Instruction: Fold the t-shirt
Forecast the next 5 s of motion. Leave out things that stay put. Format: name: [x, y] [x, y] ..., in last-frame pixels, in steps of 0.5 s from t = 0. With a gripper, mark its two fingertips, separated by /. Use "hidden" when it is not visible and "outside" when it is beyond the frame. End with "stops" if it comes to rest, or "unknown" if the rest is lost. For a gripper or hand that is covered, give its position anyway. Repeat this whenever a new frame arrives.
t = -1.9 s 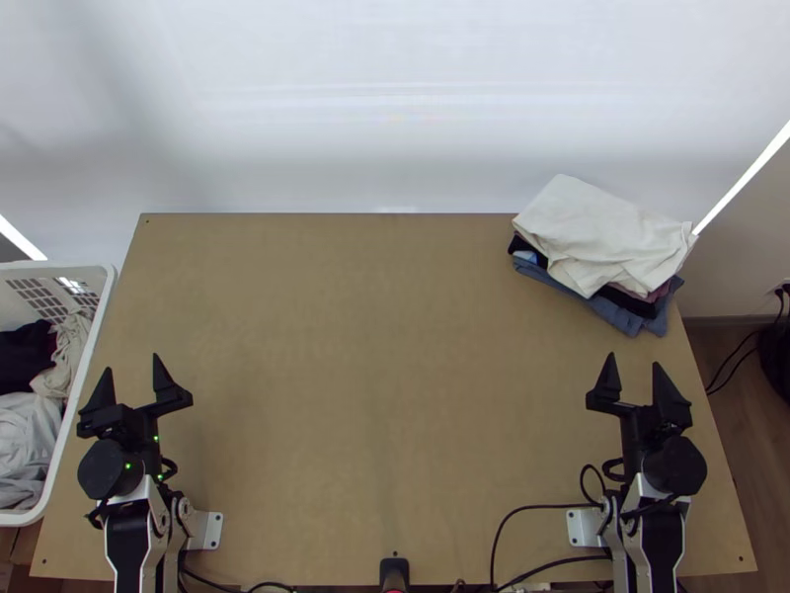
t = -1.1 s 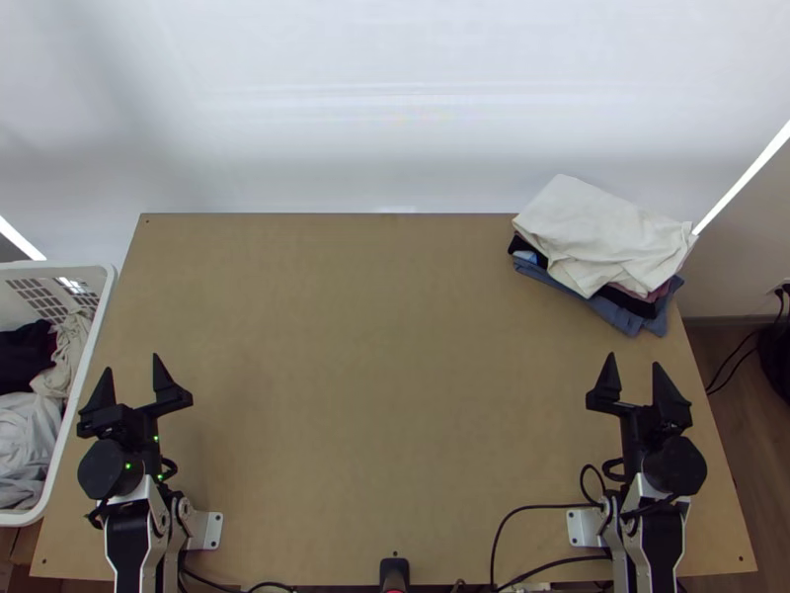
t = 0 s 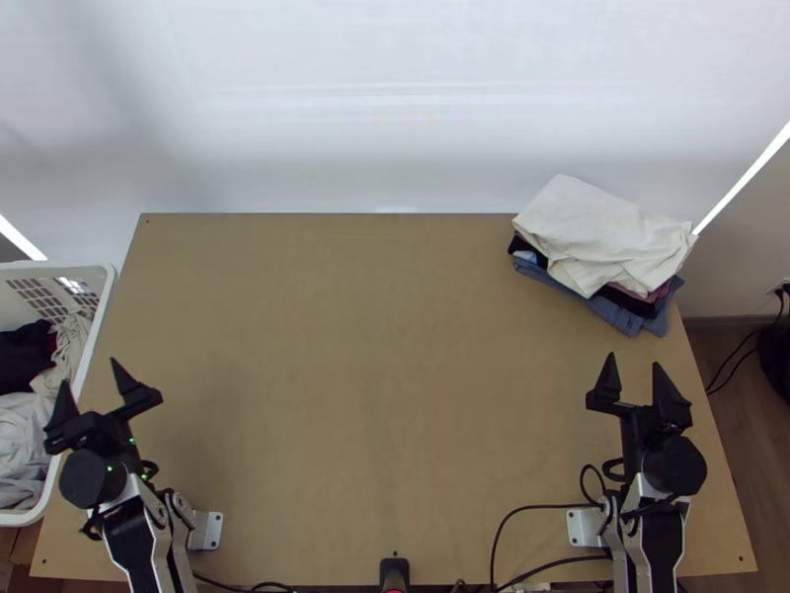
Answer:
light grey t-shirt: [25, 435] [25, 435] [25, 435] [25, 435] [24, 427] [18, 385] [78, 346] [235, 309] [296, 334] [558, 266] [420, 319]
robot's left gripper: [88, 366]/[88, 366] outside outside outside outside outside outside [248, 233]/[248, 233] [409, 267]/[409, 267] [513, 136]/[513, 136] [276, 226]/[276, 226]

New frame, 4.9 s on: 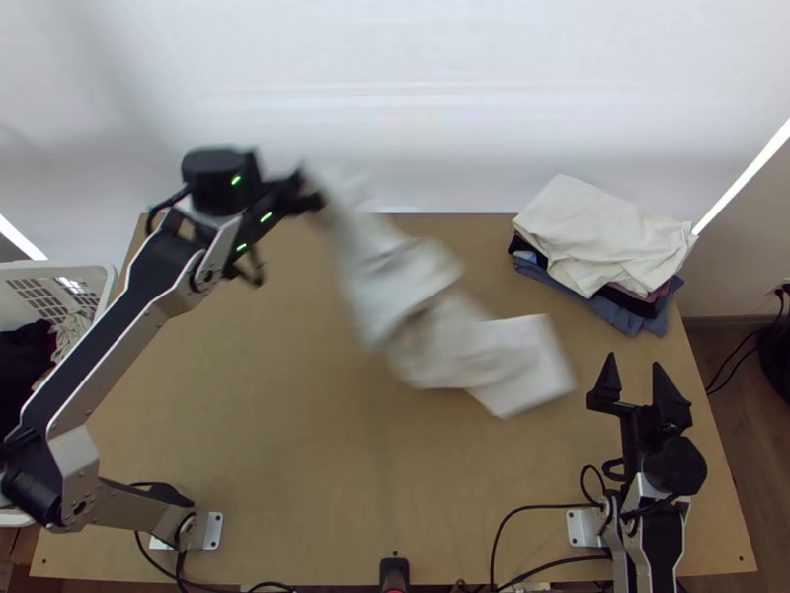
light grey t-shirt: [432, 315] [370, 335] [363, 336] [362, 336] [362, 336] [362, 336] [362, 336] [362, 336] [362, 336] [362, 336] [354, 332]
robot's left gripper: [298, 179]/[298, 179] [228, 305]/[228, 305] [183, 288]/[183, 288] [286, 353]/[286, 353] [323, 354]/[323, 354] [335, 328]/[335, 328] [331, 329]/[331, 329] [328, 331]/[328, 331] [329, 326]/[329, 326] [329, 341]/[329, 341] [275, 264]/[275, 264]

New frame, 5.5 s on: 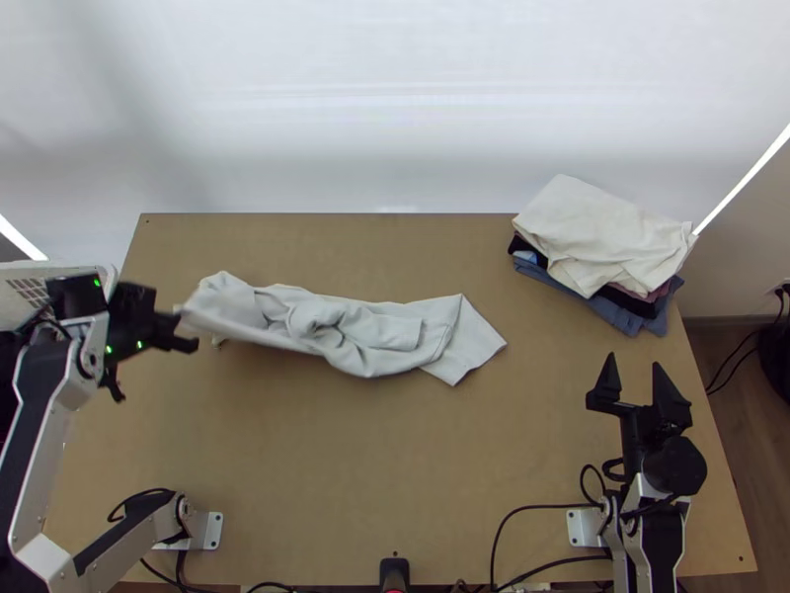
robot's left gripper: [156, 307]/[204, 322] [154, 343]/[203, 345] [147, 351]/[198, 350] [168, 346]/[177, 345] [149, 360]/[200, 356] [172, 354]/[181, 353] [172, 354]/[181, 353] [156, 356]/[198, 353] [177, 353]/[177, 353] [172, 349]/[181, 348] [148, 345]/[199, 341]
robot's right gripper: [634, 356]/[634, 356] [619, 355]/[619, 355] [604, 356]/[604, 356] [569, 327]/[569, 327] [480, 340]/[480, 340] [413, 349]/[413, 349] [377, 367]/[377, 367] [369, 373]/[369, 373] [392, 333]/[392, 333] [450, 284]/[450, 284] [486, 266]/[486, 266]

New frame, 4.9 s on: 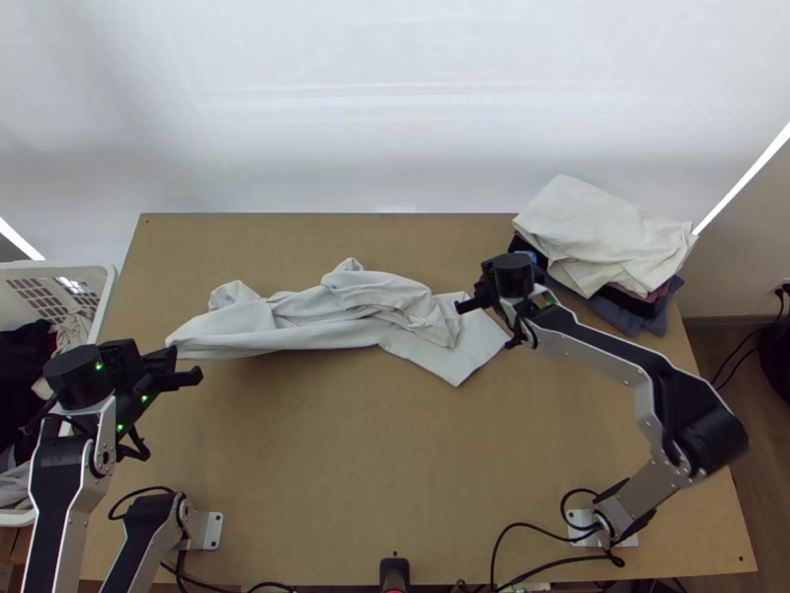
light grey t-shirt: [343, 320] [342, 320] [339, 320] [335, 321] [333, 321] [327, 314] [293, 283] [309, 200] [325, 159] [373, 271] [400, 379]
robot's left gripper: [149, 347]/[200, 342] [145, 342]/[197, 337] [165, 342]/[165, 342] [157, 342]/[166, 341] [133, 341]/[186, 335] [155, 331]/[155, 331] [60, 260]/[125, 251] outside outside outside outside
robot's right gripper: [484, 271]/[484, 271] [490, 294]/[490, 294] [473, 315]/[473, 315] [456, 315]/[456, 315] [445, 319]/[445, 319] [450, 291]/[450, 291] [488, 182]/[488, 182] [609, 16]/[609, 16] outside outside outside

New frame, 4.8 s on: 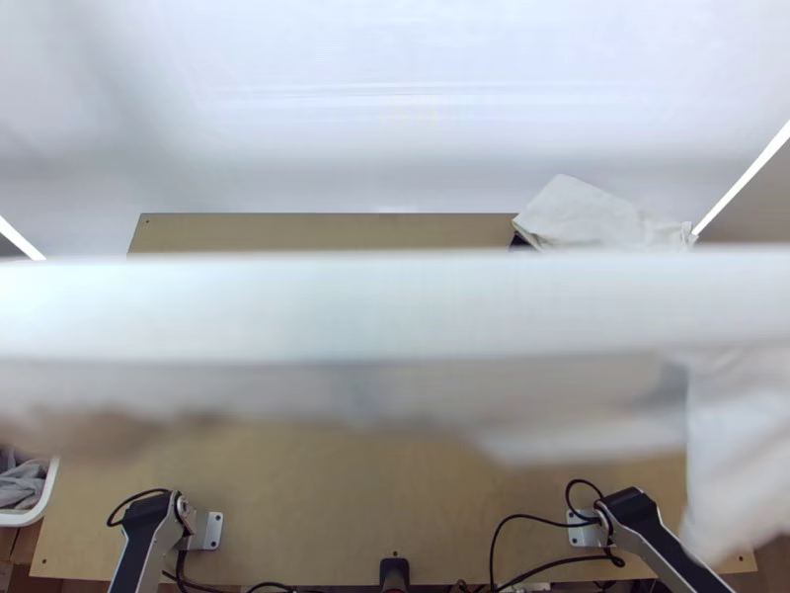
light grey t-shirt: [407, 358] [390, 409] [386, 406] [392, 376] [397, 346] [398, 356] [399, 366] [399, 373] stops
robot's left gripper: outside [63, 289]/[114, 279] [164, 299]/[198, 291] [199, 268]/[237, 256] [208, 225]/[238, 215] [223, 236]/[223, 236] [201, 272]/[240, 257] [215, 310]/[247, 299] [207, 288]/[207, 288] [207, 320]/[207, 320] [207, 321]/[207, 321]
robot's right gripper: outside [660, 273]/[660, 273] [579, 282]/[579, 282] [563, 245]/[563, 245] [554, 215]/[554, 215] [551, 225]/[551, 225] [557, 255]/[557, 255] [551, 305]/[551, 305] [564, 325]/[564, 325] [547, 451]/[547, 451] [537, 490]/[537, 490]

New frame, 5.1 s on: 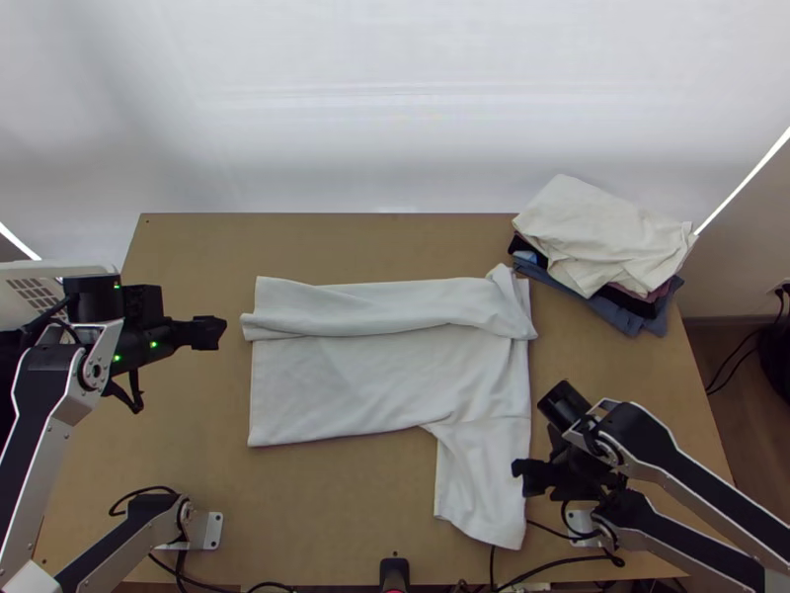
light grey t-shirt: [399, 374] [399, 374] [399, 372] [395, 367] [390, 360] [385, 354] stops
robot's left gripper: [207, 322]/[207, 322] [208, 323]/[208, 323] [206, 323]/[206, 323] [204, 320]/[204, 320] [195, 320]/[195, 320] [194, 320]/[194, 320] [198, 315]/[198, 315] [209, 320]/[209, 320] [216, 341]/[216, 341] [224, 410]/[224, 410] [241, 438]/[241, 438]
robot's right gripper: [534, 494]/[534, 494] [520, 502]/[520, 502] [509, 468]/[509, 468] [499, 443]/[499, 443] [484, 358]/[484, 358] [493, 323]/[493, 323] [510, 322]/[510, 322] [513, 384]/[513, 384] [515, 392]/[515, 392] [521, 388]/[521, 388] [521, 388]/[521, 388]

